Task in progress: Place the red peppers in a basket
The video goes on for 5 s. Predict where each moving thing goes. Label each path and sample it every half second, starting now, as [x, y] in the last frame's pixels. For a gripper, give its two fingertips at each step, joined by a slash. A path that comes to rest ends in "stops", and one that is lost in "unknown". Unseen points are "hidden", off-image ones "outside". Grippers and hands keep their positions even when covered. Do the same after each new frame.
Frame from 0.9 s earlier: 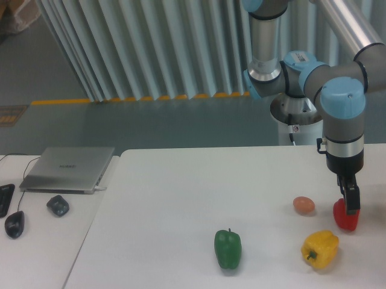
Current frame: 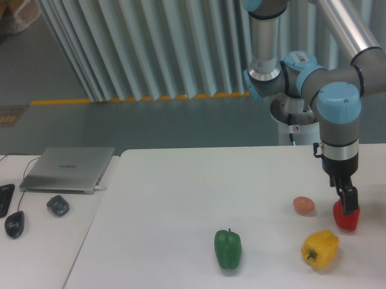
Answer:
red bell pepper: [346, 214] [346, 214] [346, 214] [346, 214] [346, 214] [346, 214] [348, 214] [349, 214] [351, 213] [364, 210] [378, 207]
gripper: [346, 212]/[334, 186] [347, 210]/[330, 187] [364, 207]/[336, 189] [356, 217]/[321, 204] [371, 218]/[335, 206] [364, 222]/[330, 209] [373, 222]/[339, 209] [368, 220]/[336, 207] [358, 214]/[346, 208] [354, 206]/[350, 203] [370, 199]/[366, 195]

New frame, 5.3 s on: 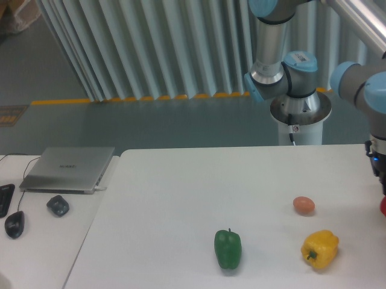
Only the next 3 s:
gripper: outside outside outside outside outside outside/[381, 191] [364, 213]/[348, 187]

